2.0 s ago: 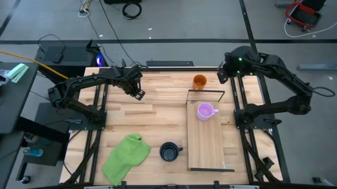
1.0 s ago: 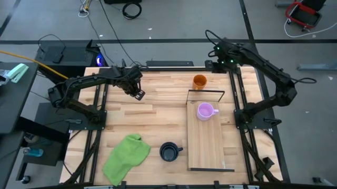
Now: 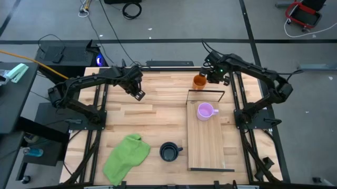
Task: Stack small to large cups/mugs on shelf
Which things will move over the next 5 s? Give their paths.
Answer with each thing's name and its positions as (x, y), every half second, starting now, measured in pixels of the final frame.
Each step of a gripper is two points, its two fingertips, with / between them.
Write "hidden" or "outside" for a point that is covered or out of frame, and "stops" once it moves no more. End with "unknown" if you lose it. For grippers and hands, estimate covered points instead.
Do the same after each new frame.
robot's right gripper: (208, 82)/(209, 83) (206, 81)/(208, 82) (205, 82)/(207, 83) (203, 83)/(205, 84) (207, 81)/(209, 82) (207, 80)/(209, 81) (206, 83)/(208, 84) (204, 83)/(206, 84) (205, 83)/(205, 83) (204, 83)/(205, 83) (202, 79)/(203, 79)

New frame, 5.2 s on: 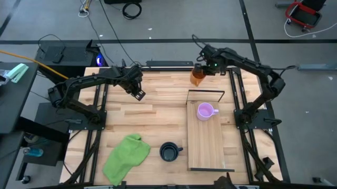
orange mug: (197, 77) (204, 63) (206, 71) (207, 80) (208, 90) (213, 112) (217, 124) (216, 129) (211, 132) (209, 133) (209, 134)
robot's right gripper: (204, 75)/(205, 75) (212, 60)/(212, 60) (216, 55)/(216, 55) (209, 66)/(209, 66) (214, 82)/(214, 82) (218, 107)/(218, 106) (220, 117)/(220, 117) (212, 123)/(212, 122) (208, 125)/(208, 124) (209, 128)/(209, 127) (208, 128)/(207, 127)

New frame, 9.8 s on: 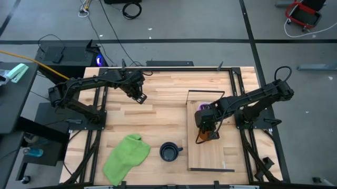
robot's left gripper: (139, 97)/(140, 98) (139, 97)/(140, 98) (145, 101)/(146, 101) (155, 112)/(155, 113) (156, 120)/(156, 121) (161, 122)/(161, 122) (163, 132)/(163, 132) (156, 143)/(159, 145) (157, 148)/(161, 149) (159, 150)/(163, 151) (160, 156)/(163, 156)
robot's right gripper: (204, 130)/(203, 126) (203, 124)/(203, 120) (203, 106)/(203, 101) (207, 98)/(207, 93) (222, 82)/(224, 79) (228, 90)/(229, 87) (236, 95)/(237, 92) (236, 97)/(236, 93) (236, 97)/(236, 93) (236, 97)/(236, 94) (233, 100)/(234, 97)

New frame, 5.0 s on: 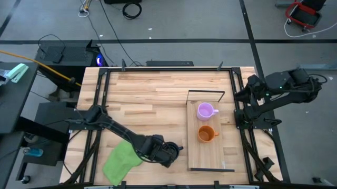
large dark blue mug: (171, 151) (174, 150) (174, 150) (175, 150) (177, 151) (180, 148) (184, 144) (191, 146) (192, 148) (190, 150) (191, 151)
robot's left gripper: (160, 156)/(163, 156) (164, 151)/(168, 151) (164, 152)/(168, 152) (165, 151)/(168, 151) (167, 151)/(167, 151) (171, 147)/(171, 147) (176, 141)/(177, 141) (184, 145)/(184, 145) (185, 147)/(186, 147) (182, 147)/(183, 147) (183, 151)/(184, 151)
robot's right gripper: (233, 100)/(234, 97) (234, 103)/(234, 99) (234, 103)/(234, 99) (234, 103)/(234, 99) (234, 103)/(234, 99) (234, 103)/(234, 100) (235, 104)/(234, 100) (235, 104)/(234, 100) (235, 104)/(234, 100) (235, 115)/(234, 111) (229, 132)/(226, 128)

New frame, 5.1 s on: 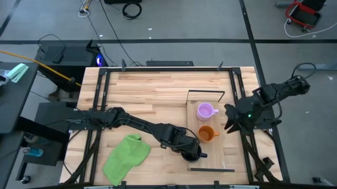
large dark blue mug: (192, 152) (191, 151) (191, 152) (193, 153) (195, 154) (195, 155) (196, 155) (197, 155) (197, 156) (197, 156) (194, 154)
robot's left gripper: (184, 150)/(184, 150) (183, 149)/(183, 149) (182, 149)/(183, 150) (186, 150)/(187, 150) (187, 151)/(188, 151) (187, 151)/(189, 152) (187, 151)/(190, 152) (187, 151)/(191, 152) (188, 150)/(192, 152) (186, 149)/(191, 151) (181, 142)/(186, 144)
robot's right gripper: (228, 134)/(226, 130) (226, 144)/(223, 140) stops

